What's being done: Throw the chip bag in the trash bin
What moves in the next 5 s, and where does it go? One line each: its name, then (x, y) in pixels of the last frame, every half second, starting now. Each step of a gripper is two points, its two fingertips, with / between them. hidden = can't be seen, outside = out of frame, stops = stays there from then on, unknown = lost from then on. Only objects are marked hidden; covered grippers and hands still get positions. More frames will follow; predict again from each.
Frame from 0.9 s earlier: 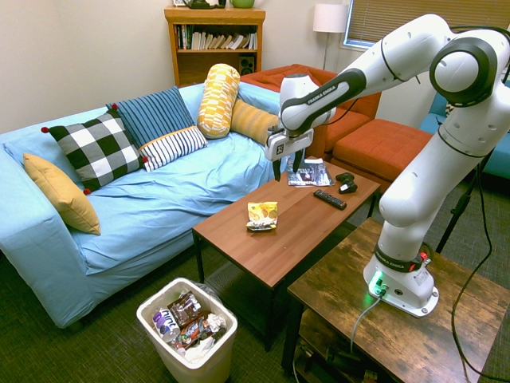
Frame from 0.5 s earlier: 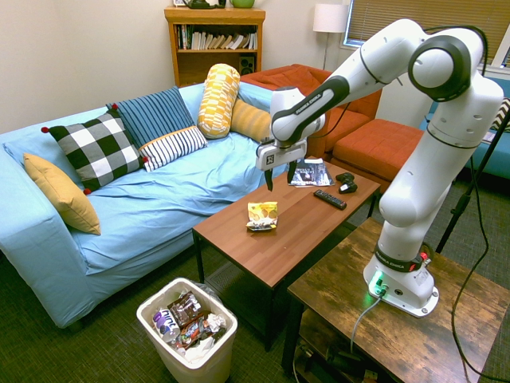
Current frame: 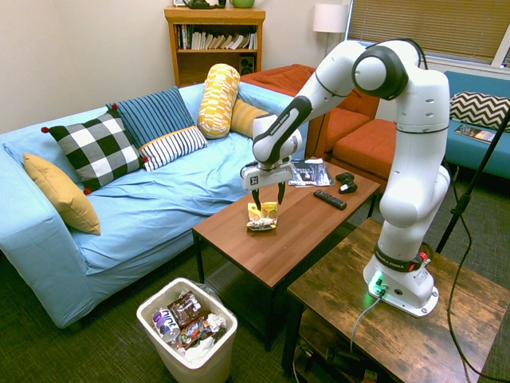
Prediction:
yellow chip bag: (262, 216) (262, 216) (264, 217) (266, 218) (268, 217) (271, 217) (275, 213) (271, 205) (247, 217) (220, 248) (210, 273)
robot gripper: (260, 210)/(280, 204) (258, 226)/(277, 220) (256, 229)/(274, 223) (253, 231)/(271, 226) (253, 228)/(267, 224) (259, 228)/(265, 226) (263, 220)/(267, 219) (257, 213)/(260, 212) (231, 227)/(233, 225) (202, 260)/(205, 257) (193, 285)/(196, 282)

